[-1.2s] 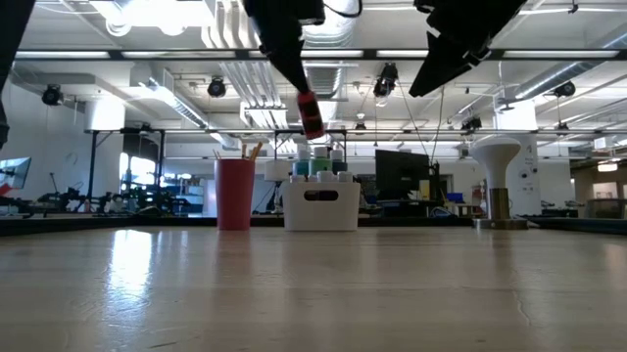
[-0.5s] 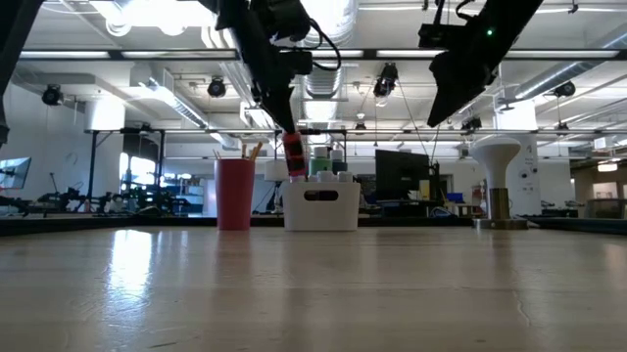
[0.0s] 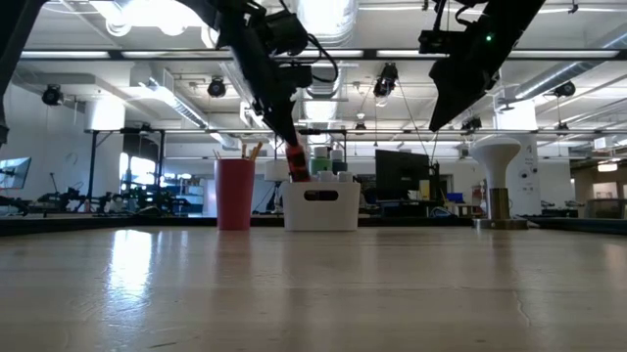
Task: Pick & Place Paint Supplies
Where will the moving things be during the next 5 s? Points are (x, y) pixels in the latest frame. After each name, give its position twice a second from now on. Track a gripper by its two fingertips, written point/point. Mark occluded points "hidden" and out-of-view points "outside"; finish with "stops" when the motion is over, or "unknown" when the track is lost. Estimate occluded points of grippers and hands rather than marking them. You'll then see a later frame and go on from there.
red paint bottle with white cap: (297, 163) (300, 175) (304, 186) (305, 197) (306, 201) stops
robot's left gripper: (290, 144)/(292, 144) (291, 157)/(293, 158) (298, 168)/(299, 168) (297, 182)/(298, 183) (300, 185)/(302, 186) (304, 175)/(306, 177) (292, 99)/(295, 97) (263, 13)/(261, 8) (183, 28)/(183, 27) (152, 60)/(151, 60) (150, 96)/(149, 95)
robot's right gripper: (432, 130)/(440, 125) (428, 128)/(437, 123) (428, 128)/(437, 123) (428, 128)/(437, 123) (426, 127)/(434, 122) (426, 127)/(434, 122) (402, 108)/(409, 104) (399, 99)/(399, 99) (435, 74)/(435, 74) (466, 107)/(466, 107) (478, 169)/(478, 169)

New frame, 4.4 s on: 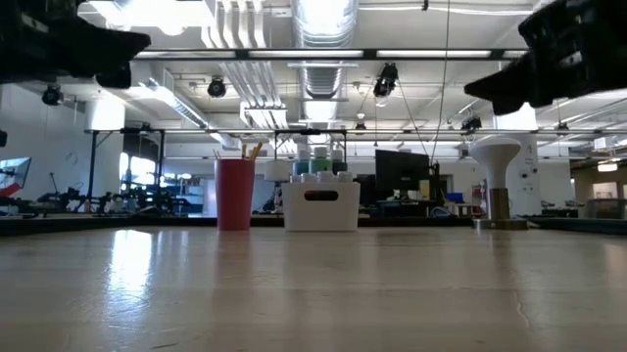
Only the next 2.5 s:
robot's left gripper: (154, 52)/(154, 51) (150, 94)/(149, 94) stops
robot's right gripper: (463, 90)/(463, 90) (479, 169)/(479, 169) stops

